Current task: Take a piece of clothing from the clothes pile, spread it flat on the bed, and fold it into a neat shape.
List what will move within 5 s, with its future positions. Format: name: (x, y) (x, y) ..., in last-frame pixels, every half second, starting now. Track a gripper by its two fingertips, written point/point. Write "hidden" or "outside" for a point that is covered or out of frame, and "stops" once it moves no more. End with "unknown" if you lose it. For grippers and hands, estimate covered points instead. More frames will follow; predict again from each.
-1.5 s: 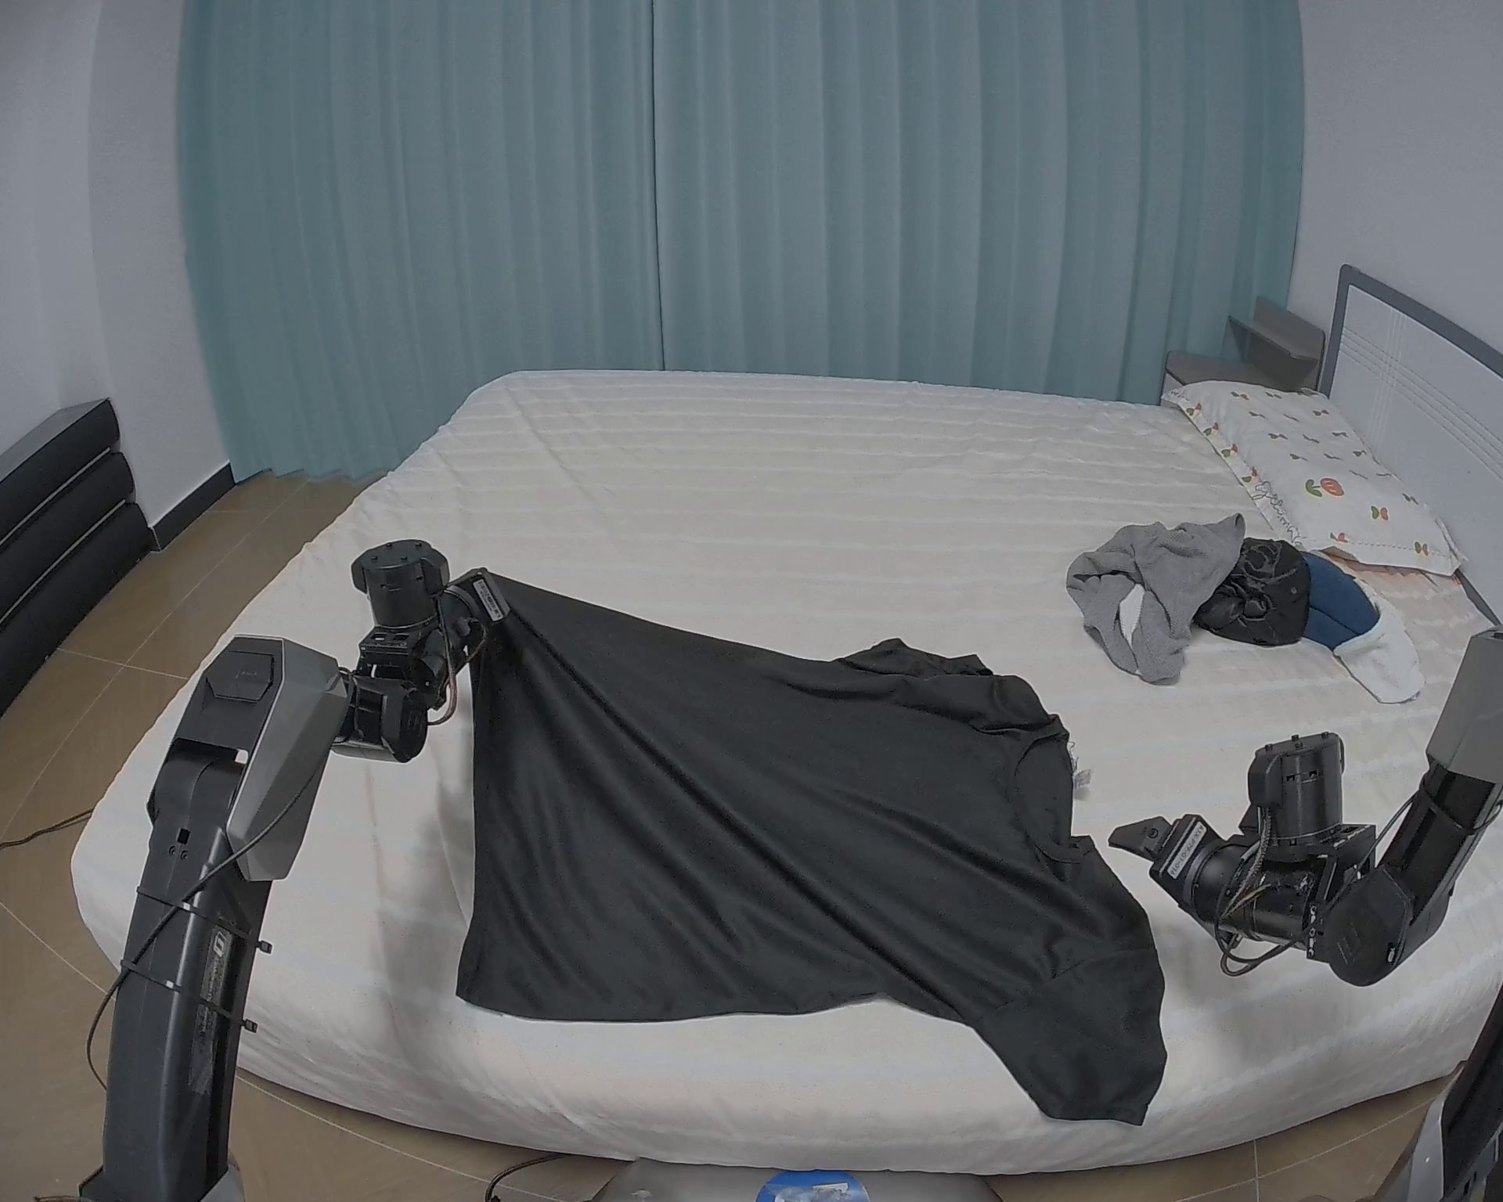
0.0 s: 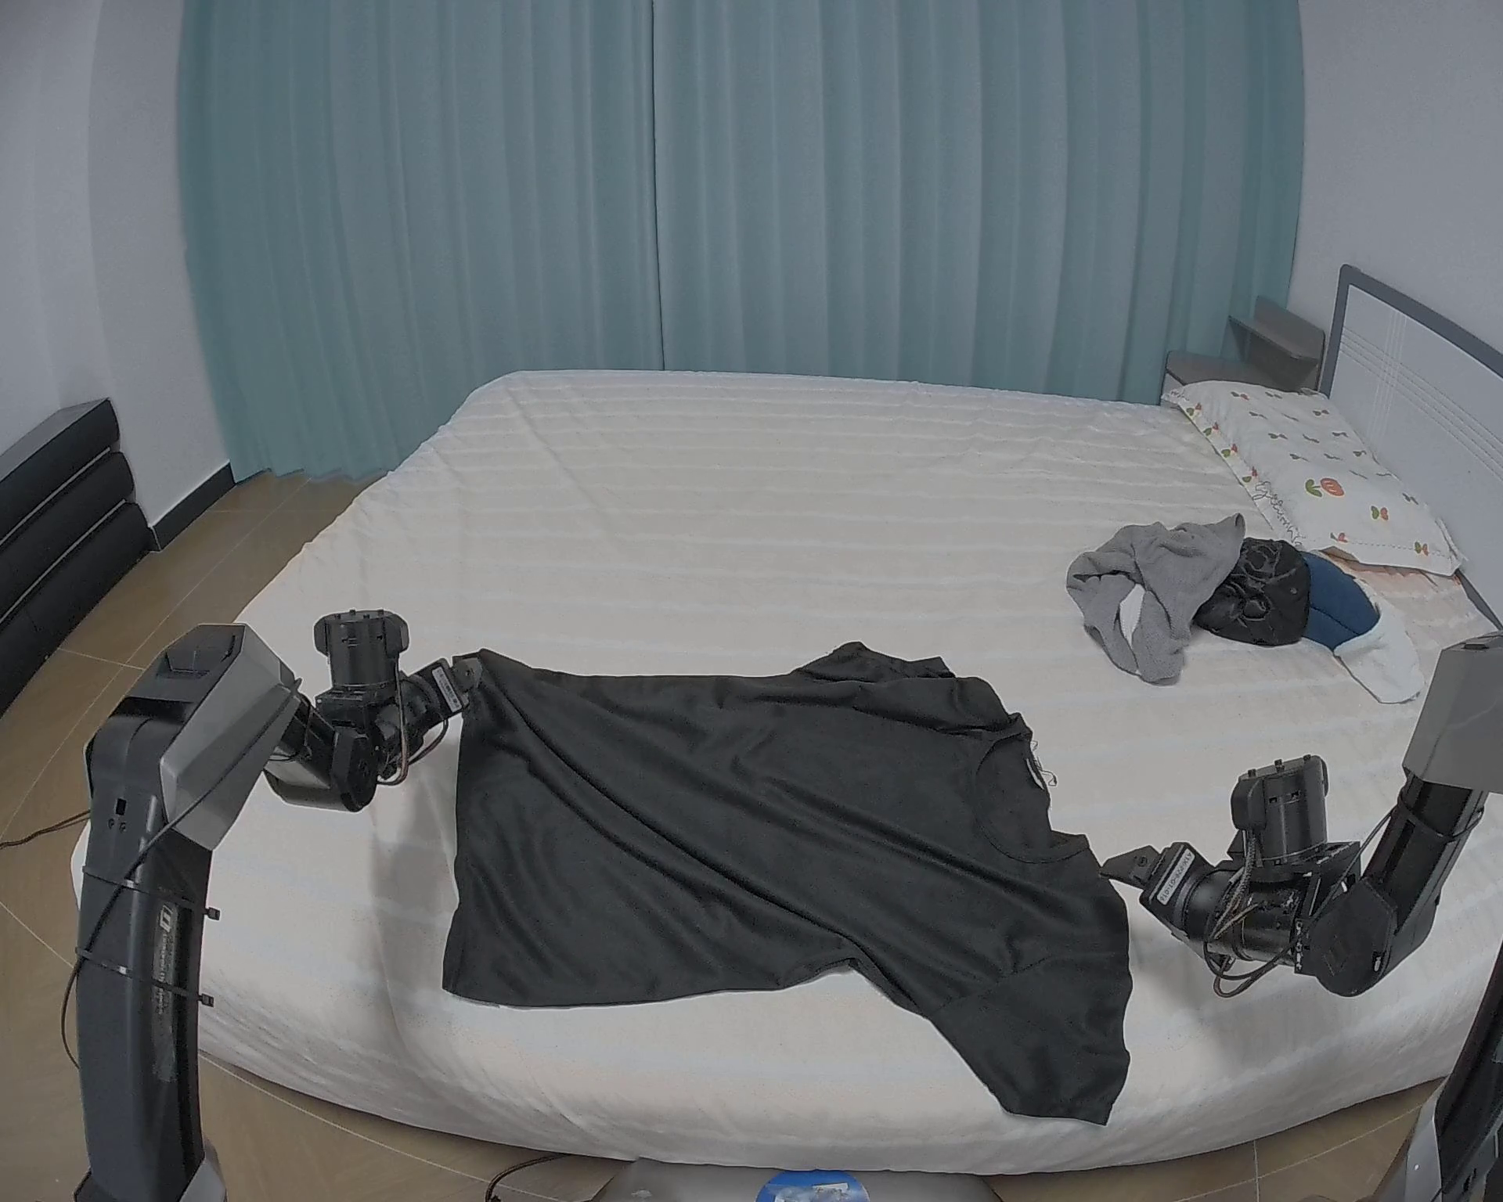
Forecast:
black T-shirt: (787, 848) (787, 848) (787, 848) (787, 848) (784, 849) (782, 850) (776, 861) (773, 878) (759, 896) stops
robot's left gripper: (403, 706)/(475, 668) (397, 848)/(469, 794) (414, 995)/(487, 935) (429, 973)/(503, 916) (467, 970)/(471, 967) (433, 976)/(437, 973) (412, 982)/(417, 979) (381, 994)/(386, 992) (340, 1018)/(344, 1017) (315, 1008)/(320, 1007) (286, 1007)/(376, 986)
robot's right gripper: (1110, 859)/(1176, 918) (1103, 864)/(1170, 923) (1088, 869)/(1155, 926) (1087, 875)/(1154, 931) (1083, 891)/(1152, 945) (1056, 930)/(1126, 970) (1111, 993)/(1116, 994) (1122, 1024)/(1127, 1025) (1112, 1053)/(1117, 1053) (1097, 1072)/(1102, 1072) (1065, 1007)/(1155, 1013)

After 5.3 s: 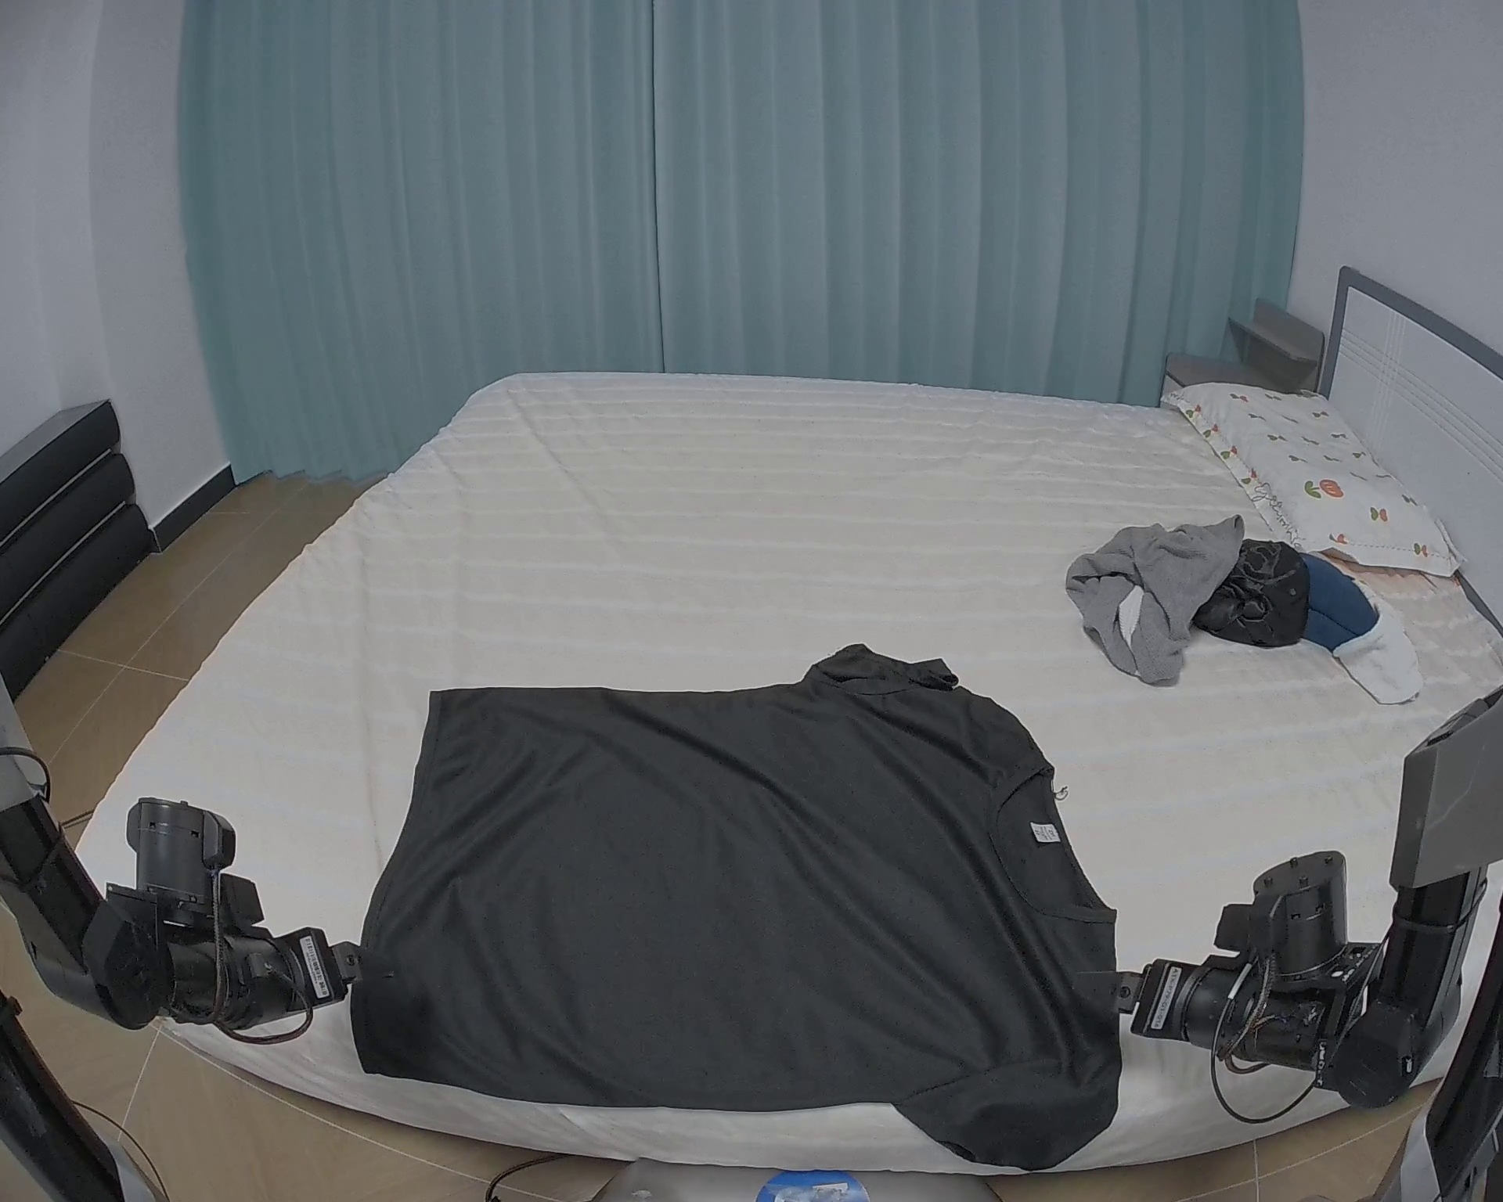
black T-shirt: (756, 904) (761, 906) (822, 909) (828, 919) (835, 929) stops
robot's left gripper: (300, 995)/(387, 969) (302, 981)/(383, 940) (303, 975)/(383, 932) (319, 981)/(400, 937) (342, 910)/(415, 851) (407, 778)/(475, 718) (482, 710)/(546, 651) (490, 733)/(552, 677) (519, 709)/(523, 705) stops
robot's right gripper: (1083, 969)/(1167, 984) (1093, 941)/(1172, 964) (1094, 936)/(1171, 961) (1094, 935)/(1171, 960) (1099, 921)/(1174, 948) (1103, 906)/(1176, 937) (1099, 904)/(1171, 936) (1092, 908)/(1165, 939) (1076, 813)/(1148, 849) (1053, 677)/(1125, 716) (1042, 674)/(1111, 708)

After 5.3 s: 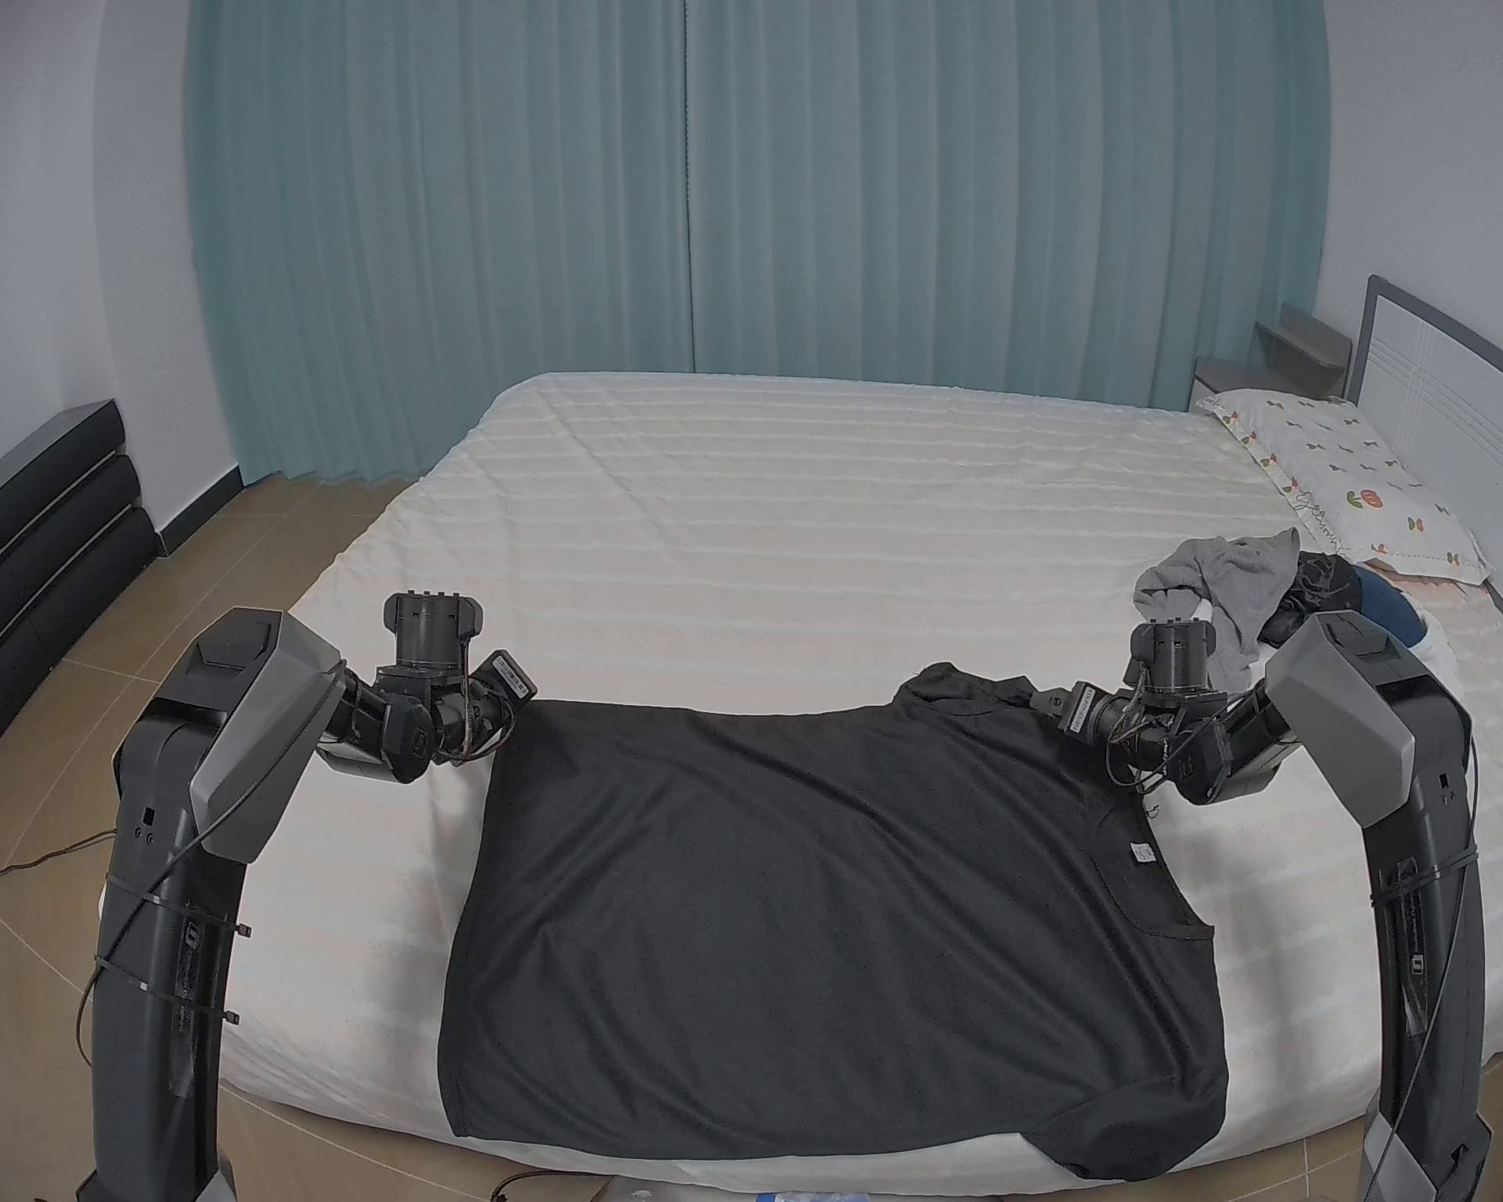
black T-shirt: (841, 937) (838, 932) (836, 907) (836, 895) (836, 900) (836, 905) (836, 906) (835, 896) (826, 854) (810, 837) (793, 830)
robot's left gripper: (511, 703)/(514, 699) (508, 696)/(511, 692) (499, 637)/(503, 633) (489, 630)/(493, 626) (506, 674)/(513, 669) (448, 700)/(516, 653) (420, 736)/(483, 673) (407, 868)/(472, 794) (412, 923)/(475, 854) (417, 937)/(478, 866) (407, 948)/(470, 879)
robot's right gripper: (1041, 691)/(1104, 722) (1085, 693)/(1088, 695) (1111, 651)/(1114, 653) (1118, 624)/(1121, 627) (1093, 659)/(1099, 663) (1084, 661)/(1144, 709) (1119, 729)/(1177, 792) (1130, 842)/(1191, 902) (1133, 902)/(1193, 958) stops

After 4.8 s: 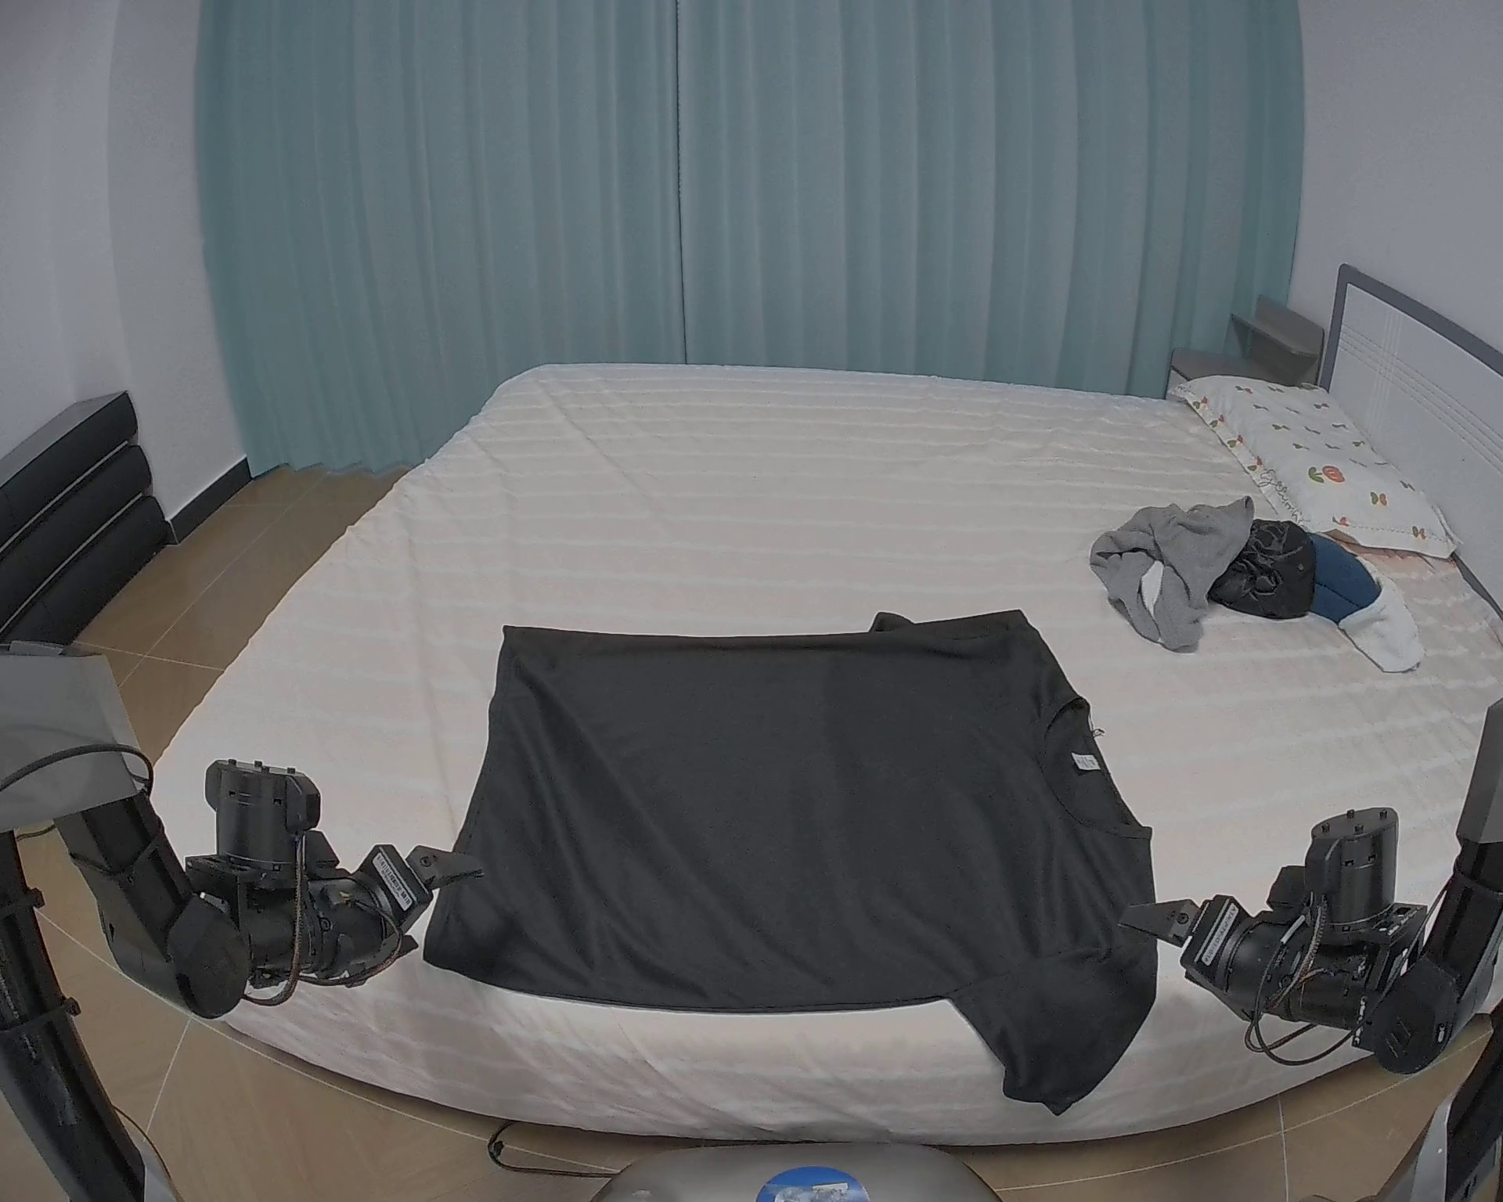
black T-shirt: (801, 826) (782, 836) (782, 836) (780, 836) (777, 840) (777, 839) (776, 835) (773, 826) (770, 817) stops
robot's left gripper: (415, 941)/(477, 870) (383, 968)/(455, 907) (399, 971)/(455, 928) (406, 976)/(411, 974) (394, 990)/(399, 987) (390, 972)/(395, 970) stops
robot's right gripper: (1133, 905)/(1193, 961) (1132, 907)/(1193, 963) (1132, 906)/(1191, 963) (1132, 909)/(1192, 966) (1126, 904)/(1186, 959) (1094, 908)/(1155, 957) (1104, 903)/(1116, 913) (1111, 842)/(1114, 844) (1095, 804)/(1099, 807) (1083, 783)/(1144, 826) (1071, 882)/(1130, 910)

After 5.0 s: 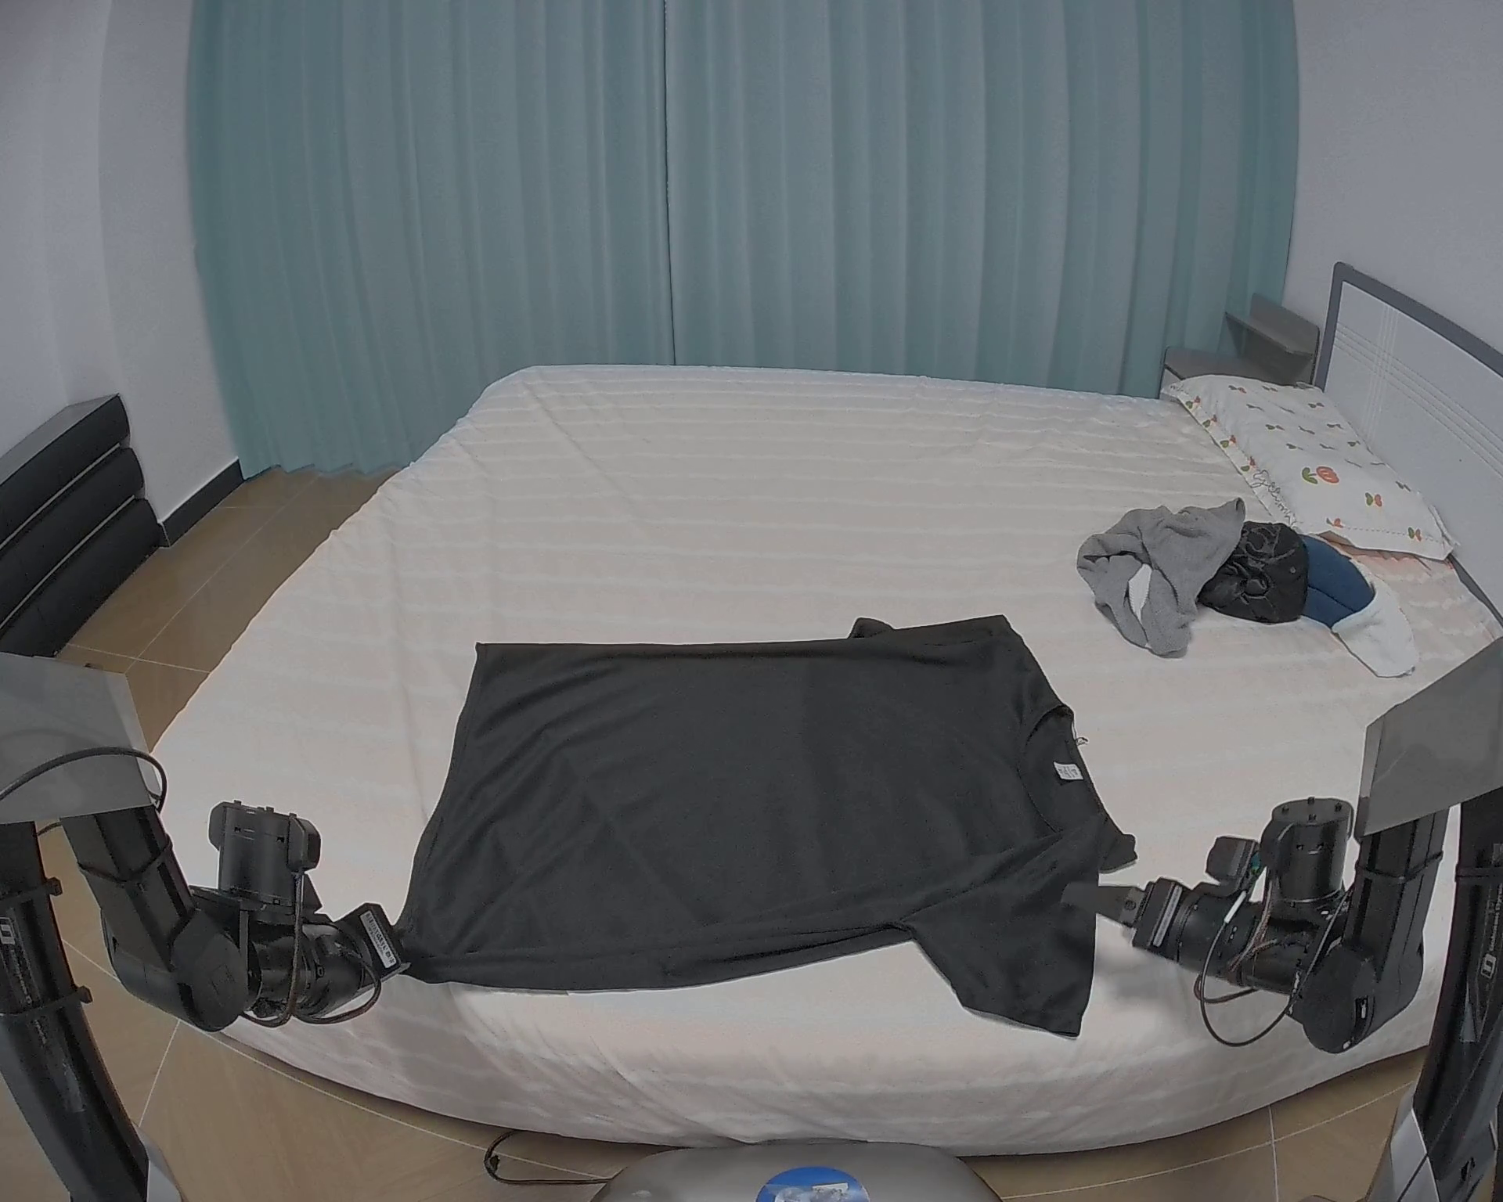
black T-shirt: (770, 815) (770, 815) (770, 815) (772, 822) (775, 830) (776, 848) (778, 869) (779, 890) (780, 909) (782, 923) (782, 880)
robot's left gripper: (393, 961)/(398, 958) (393, 957)/(397, 955) (392, 956)/(397, 953) (391, 959)/(396, 956) (383, 965)/(388, 963) (368, 979)/(373, 977) (363, 1016)/(369, 1016) (360, 1043)/(365, 1044) (353, 1064)/(359, 1065) (343, 1082)/(349, 1083) (348, 986)/(354, 986)
robot's right gripper: (1071, 882)/(1130, 910) (1035, 922)/(1098, 944) (1029, 923)/(1086, 943) (1085, 943)/(1088, 944) (1134, 974)/(1138, 975) (1153, 1025)/(1157, 1026) (1163, 1043)/(1167, 1044) (1172, 1076)/(1177, 1077) (1188, 1088)/(1192, 1088) (1201, 1092)/(1205, 1091) (1202, 1000)/(1206, 1000)

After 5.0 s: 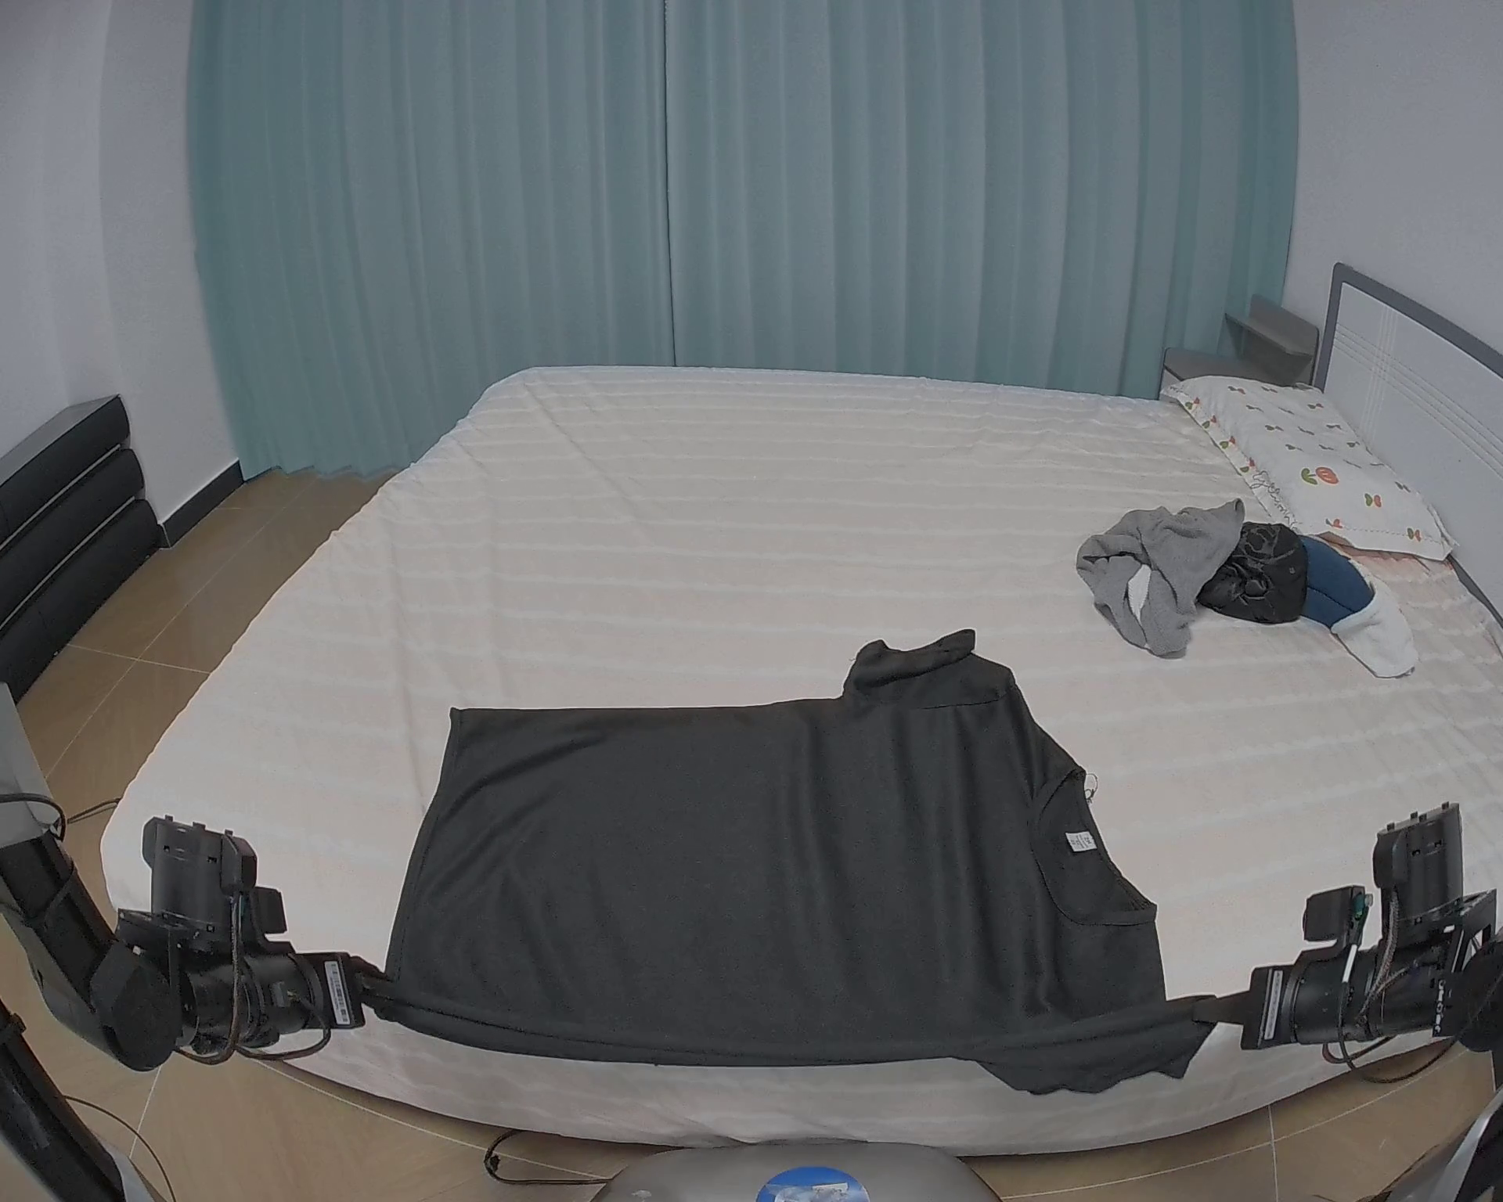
black T-shirt: (782, 880) (782, 863) (782, 861) (782, 859) (782, 859) (782, 859) (782, 859) (782, 859) (794, 863) (806, 868) (816, 876)
robot's left gripper: (348, 986)/(354, 986) (356, 919)/(362, 918) (369, 899)/(374, 898) (363, 925)/(369, 924) (379, 904)/(385, 903) (406, 891)/(411, 890) (383, 907)/(466, 883) (375, 887)/(453, 845) (362, 880)/(429, 824) (361, 889)/(425, 828) (364, 901)/(430, 839)
robot's right gripper: (1202, 1000)/(1206, 1000) (1181, 930)/(1185, 930) (1174, 891)/(1178, 892) (1180, 879)/(1184, 880) (1166, 877)/(1170, 877) (1133, 864)/(1137, 865) (1092, 845)/(1151, 870) (1096, 877)/(1164, 920) (1088, 876)/(1142, 938) (1087, 892)/(1141, 955) (1090, 893)/(1143, 956)

